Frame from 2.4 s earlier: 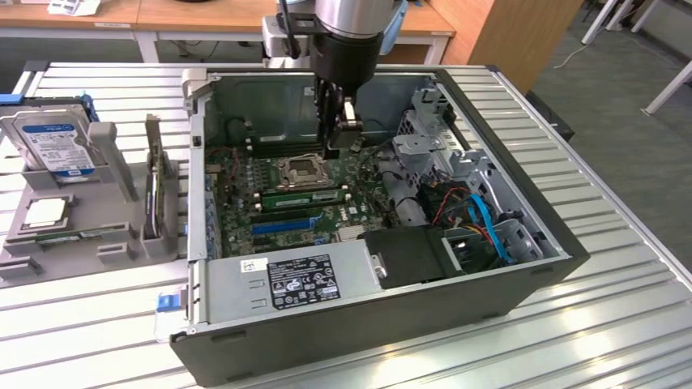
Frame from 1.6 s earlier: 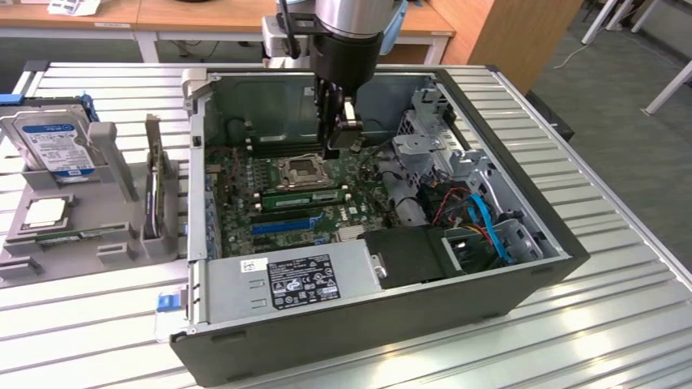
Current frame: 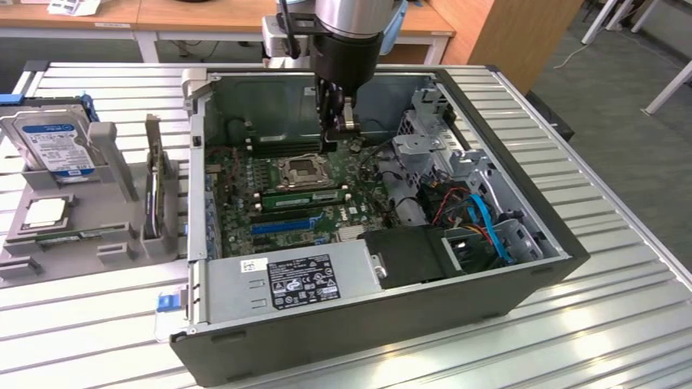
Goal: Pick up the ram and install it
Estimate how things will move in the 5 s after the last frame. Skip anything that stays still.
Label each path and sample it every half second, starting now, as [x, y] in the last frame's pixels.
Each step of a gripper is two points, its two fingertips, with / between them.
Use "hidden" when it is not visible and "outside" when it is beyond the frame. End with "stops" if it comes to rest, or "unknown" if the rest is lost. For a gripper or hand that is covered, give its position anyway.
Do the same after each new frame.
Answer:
black robot gripper: [329, 151]/[327, 147] [329, 151]/[327, 147] [329, 151]/[327, 147] [333, 151]/[331, 147] [337, 150]/[335, 146] [342, 150]/[340, 146] [348, 150]/[346, 146] [352, 149]/[350, 145] stops

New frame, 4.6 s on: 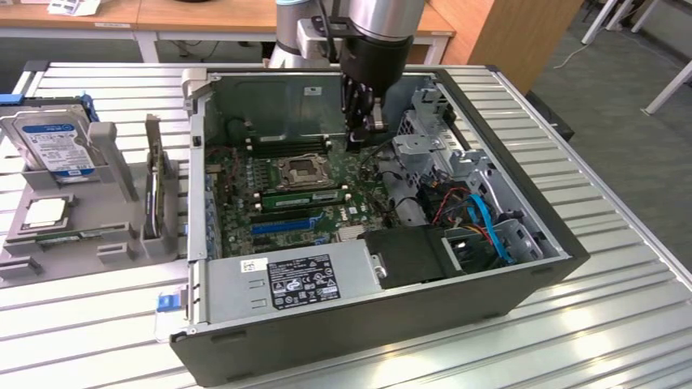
black robot gripper: [355, 149]/[353, 145] [354, 152]/[351, 147] [353, 155]/[350, 150] [352, 157]/[349, 153] [351, 160]/[349, 156] [350, 163]/[348, 159] [350, 166]/[348, 161] [349, 169]/[347, 164] [349, 171]/[346, 166] stops

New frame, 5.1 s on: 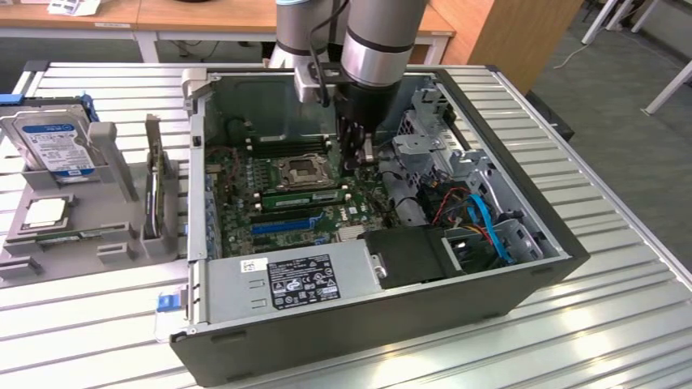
black robot gripper: [347, 176]/[345, 172] [347, 178]/[345, 174] [347, 180]/[345, 176] [346, 183]/[344, 179] [346, 184]/[344, 180] stops

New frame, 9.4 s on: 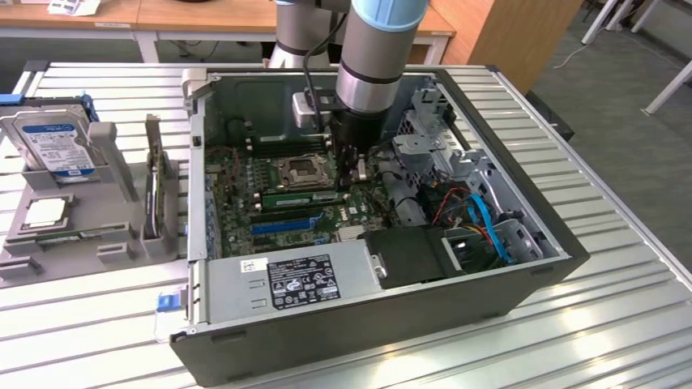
black robot gripper: [343, 192]/[341, 188] [341, 192]/[339, 187] [340, 191]/[338, 186] [339, 190]/[337, 186] [337, 189]/[335, 185] [331, 189]/[329, 185] [324, 190]/[322, 185] [317, 190]/[316, 186] [312, 190]/[311, 186] [307, 190]/[306, 186] [302, 190]/[301, 186]

